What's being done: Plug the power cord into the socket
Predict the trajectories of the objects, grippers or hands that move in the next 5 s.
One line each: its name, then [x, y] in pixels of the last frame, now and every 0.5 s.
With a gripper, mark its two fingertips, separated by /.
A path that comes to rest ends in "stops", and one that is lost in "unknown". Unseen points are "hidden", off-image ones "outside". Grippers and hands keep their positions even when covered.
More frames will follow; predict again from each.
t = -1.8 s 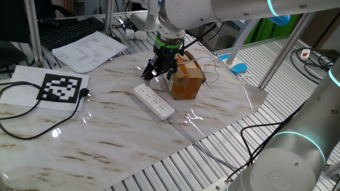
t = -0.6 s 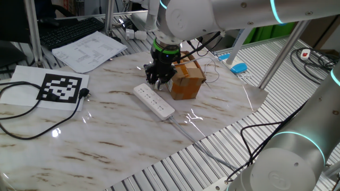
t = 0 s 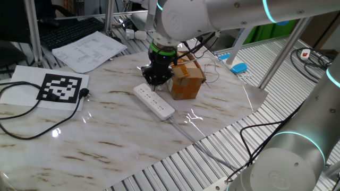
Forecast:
gripper: [152, 90]/[153, 90] [151, 91]/[151, 91] [152, 90]/[152, 90] [152, 90]/[152, 90] [151, 90]/[151, 90] [151, 90]/[151, 90] [150, 81]/[150, 81] [146, 76]/[148, 76] [141, 75]/[146, 75] [142, 71]/[146, 70] [145, 71]/[149, 70]

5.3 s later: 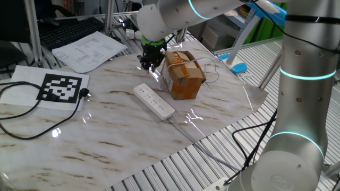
gripper: [148, 72]/[152, 71] [151, 75]/[155, 73] [152, 78]/[156, 77] [151, 80]/[158, 77] [152, 82]/[160, 80] [151, 81]/[158, 79] [148, 77]/[156, 76] [147, 72]/[155, 72] [154, 72]/[160, 74] stops

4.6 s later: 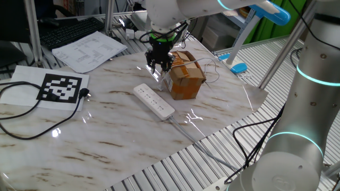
gripper: [155, 73]/[160, 75] [154, 72]/[162, 75] [157, 73]/[161, 75] [156, 73]/[160, 75] [156, 73]/[160, 75] [155, 71]/[162, 76] [160, 70]/[166, 75] [160, 72]/[166, 77] [158, 76]/[164, 82] [158, 77]/[164, 83] [157, 79]/[163, 85]

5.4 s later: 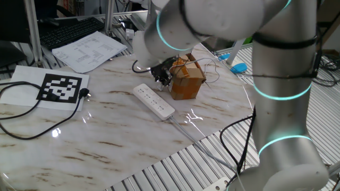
gripper: [157, 79]/[163, 84] [159, 69]/[165, 75] [160, 61]/[166, 67] [159, 62]/[166, 67] [158, 71]/[164, 77] [155, 80]/[161, 85] [154, 76]/[161, 80] [161, 57]/[169, 62] [157, 59]/[165, 64] [152, 84]/[159, 88] [151, 87]/[158, 91]

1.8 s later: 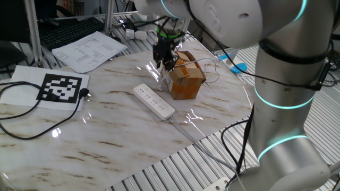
gripper: [159, 66]/[165, 71] [157, 75]/[163, 80] [154, 81]/[161, 85] [156, 67]/[163, 72] [162, 55]/[170, 60] [154, 70]/[162, 74] [151, 88]/[158, 92] [151, 87]/[158, 91] [150, 86]/[158, 90] [150, 85]/[157, 88] [149, 83]/[157, 85]

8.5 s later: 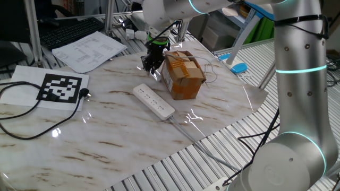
gripper: [148, 74]/[151, 73] [150, 78]/[154, 77] [152, 81]/[157, 81] [153, 83]/[158, 84] [153, 84]/[158, 85] [153, 84]/[158, 85] [153, 85]/[157, 85] [154, 87]/[159, 87] [158, 90]/[158, 90] [157, 91]/[157, 91] [157, 93]/[157, 93]

